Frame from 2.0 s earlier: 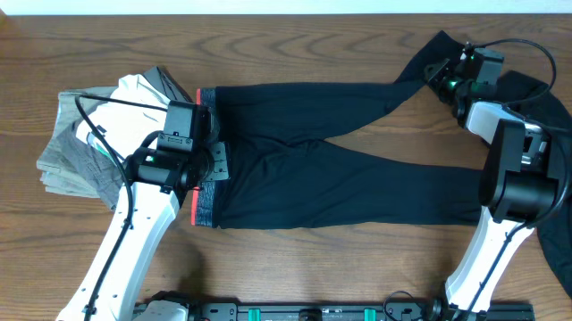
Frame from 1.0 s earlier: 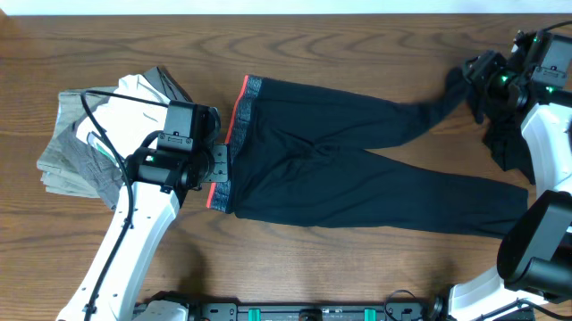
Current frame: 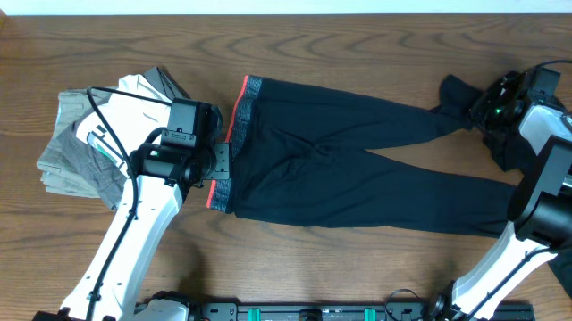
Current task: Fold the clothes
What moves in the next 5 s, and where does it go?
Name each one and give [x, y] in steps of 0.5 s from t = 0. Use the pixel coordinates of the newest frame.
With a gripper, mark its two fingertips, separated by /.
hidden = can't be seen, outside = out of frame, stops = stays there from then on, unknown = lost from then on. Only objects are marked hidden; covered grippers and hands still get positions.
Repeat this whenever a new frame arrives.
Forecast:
dark leggings with red-trimmed waistband: [350, 163] [352, 164] [361, 165] [361, 165] [361, 165] [361, 165] [361, 165] [361, 166] [362, 168] stops
robot's right gripper: [465, 111]/[475, 120] [483, 115]/[483, 115] [496, 121]/[499, 122] [488, 114]/[510, 124] [513, 141]/[513, 141] [570, 171]/outside [516, 122]/[527, 137] [490, 129]/[494, 133] [512, 143]/[512, 143] [514, 138]/[515, 139] [489, 137]/[514, 152]

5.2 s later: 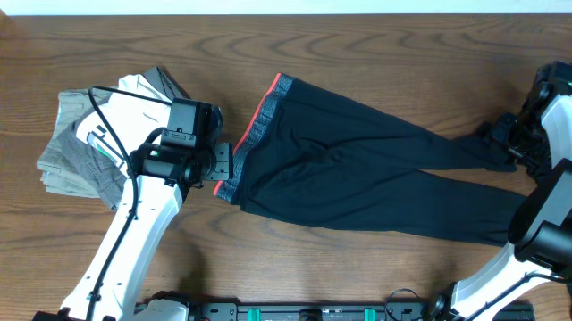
dark leggings with red-trimmed waistband: [366, 169] [366, 169] [370, 166] [373, 167] [374, 169] [374, 169] [373, 168] [374, 165] stops
robot's left gripper: [203, 156]/[229, 158] [203, 156]/[229, 157] [203, 156]/[229, 157] [203, 154]/[229, 155] [203, 154]/[229, 155] [203, 153]/[229, 155] [203, 154]/[229, 156] [203, 153]/[229, 155] [203, 153]/[231, 154] [247, 136]/[269, 142] [267, 117]/[289, 125]
robot's right gripper: [492, 146]/[517, 161] [504, 145]/[526, 165] [506, 147]/[506, 147] [562, 111]/[566, 113] [524, 138]/[545, 151] [527, 156]/[541, 174] [518, 144]/[518, 144] [558, 107]/[562, 111] [563, 124]/outside [531, 114]/[542, 130] [502, 111]/[511, 126]

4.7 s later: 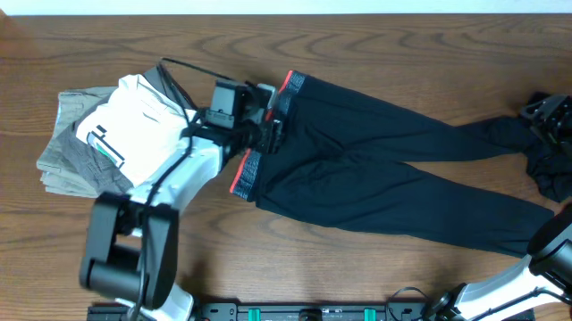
dark leggings with red-trimmed waistband: [377, 165] [377, 163] [356, 161] [340, 159] [341, 158] [343, 157] [350, 154] stops
robot's left gripper: [264, 121]/[287, 130] [273, 111]/[288, 116] [218, 119]/[219, 119] [207, 120]/[211, 120] [211, 121]/[216, 121] [212, 122]/[217, 122] [213, 124]/[218, 123] [206, 124]/[227, 123] [182, 98]/[219, 95] [186, 191]/[221, 186] [204, 205]/[234, 198]
robot's right gripper: [521, 109]/[531, 125] [491, 109]/[501, 122] [494, 117]/[511, 131] [498, 124]/[512, 135] [486, 121]/[488, 123] [522, 95]/[522, 95] [550, 85]/[553, 86] [529, 103]/[551, 117] [526, 101]/[543, 120] [525, 126]/[548, 151] [484, 158]/[503, 183]

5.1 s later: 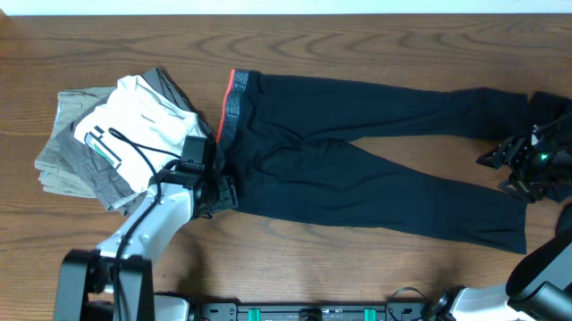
dark leggings with red-trimmed waistband: [350, 155] [350, 155] [350, 155] [350, 155] [350, 155] [347, 158] [344, 164] [345, 166] [347, 161] [349, 156] [352, 153]
robot's left gripper: [205, 203]/[233, 196] [207, 200]/[222, 190] [216, 197]/[217, 197] [215, 199]/[217, 198] [215, 199]/[217, 198] [214, 202]/[216, 201] [204, 211]/[205, 210] [197, 193]/[198, 193] [204, 197]/[205, 197] [199, 208]/[203, 208] [211, 187]/[214, 187]
robot's right gripper: [480, 160]/[499, 184] [479, 162]/[497, 185] [480, 176]/[503, 202] [501, 218]/[513, 247] [500, 238]/[510, 263] [507, 241]/[507, 241] [541, 216]/[541, 216] [570, 175]/[570, 175] [548, 138]/[548, 138] [562, 133]/[562, 133] [540, 119]/[540, 119]

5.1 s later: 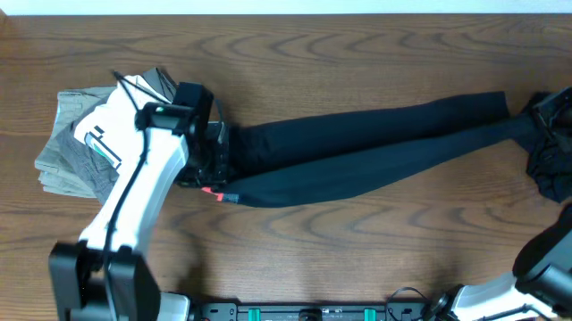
dark leggings with red-trimmed waistband: [353, 152] [355, 147] [356, 144] [356, 144] [356, 144] [356, 144] [356, 144] [356, 144] [356, 140] stops
robot's left gripper: [214, 182]/[217, 182] [220, 160]/[223, 160] [213, 148]/[225, 148] [202, 135]/[224, 135] [217, 155]/[226, 157] [231, 158]/[238, 160] [232, 156]/[239, 158] [232, 162]/[244, 165] [223, 165]/[240, 169] [215, 163]/[236, 166] [230, 158]/[251, 162]
robot's right gripper: [538, 112]/[538, 112] [522, 101]/[522, 101] [514, 93]/[520, 111] [500, 107]/[506, 122] [463, 116]/[471, 125] [385, 157]/[389, 158] [376, 127]/[378, 127] [381, 123]/[389, 125] [364, 164]/[367, 165] [358, 131]/[360, 131] [364, 140]/[368, 142]

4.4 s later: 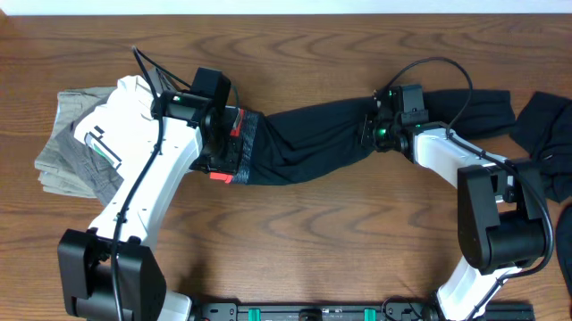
robot's left gripper: [215, 163]/[235, 166] [225, 154]/[246, 158] [236, 180]/[255, 184] [234, 185]/[252, 189] [232, 187]/[251, 191] [232, 187]/[251, 191] [232, 187]/[251, 191] [232, 187]/[250, 192] [231, 188]/[250, 192] [230, 165]/[259, 170] [229, 157]/[262, 162]
robot's right gripper: [358, 130]/[360, 131] [360, 142]/[365, 143] [363, 136]/[367, 138] [370, 109]/[373, 110] [402, 109]/[409, 112] [356, 140]/[357, 140] [329, 148]/[331, 148] [324, 131]/[325, 131] [367, 109]/[376, 113] [479, 91]/[498, 108] [486, 106]/[508, 126]

